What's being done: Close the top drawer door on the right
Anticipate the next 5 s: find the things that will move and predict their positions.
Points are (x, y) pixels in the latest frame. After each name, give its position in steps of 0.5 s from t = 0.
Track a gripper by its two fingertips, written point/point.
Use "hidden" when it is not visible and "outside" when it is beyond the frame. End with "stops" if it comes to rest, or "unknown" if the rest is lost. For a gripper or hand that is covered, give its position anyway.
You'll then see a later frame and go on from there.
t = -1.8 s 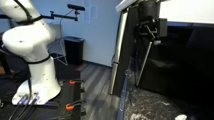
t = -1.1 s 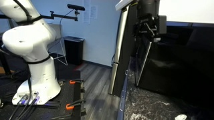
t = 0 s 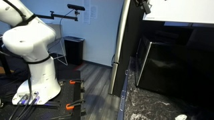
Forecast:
white cabinet door with metal handle: (180, 11) (180, 11) (180, 11) (180, 11) (180, 11) (180, 11) (180, 11) (180, 11) (181, 11) (181, 11) (184, 11)
gripper: outside/(150, 13) (169, 5)/(155, 13) outside/(146, 8) outside/(147, 3) outside/(146, 3) outside/(142, 1) outside/(142, 0) outside (151, 1)/(151, 1) (152, 0)/(152, 1) (155, 5)/(155, 5)

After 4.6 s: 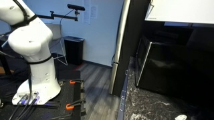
white cabinet door with metal handle: (182, 11) (185, 11) (189, 12) (192, 12) (196, 13) (198, 13) (199, 13) (201, 13) (202, 14) stops
gripper: (152, 1)/(152, 1) (157, 6)/(157, 6) (164, 8)/(164, 8) (174, 3)/(174, 3) (182, 0)/(182, 0) (184, 3)/(184, 3) (187, 4)/(184, 6) (189, 2)/(176, 9) (179, 4)/(163, 11) (169, 5)/(154, 11) (158, 10)/(145, 14)

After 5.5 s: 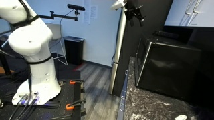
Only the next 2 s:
gripper: (143, 26)/(133, 26) (134, 35)/(127, 33) (129, 43)/(124, 38) (123, 50)/(119, 44) (117, 55)/(113, 48)

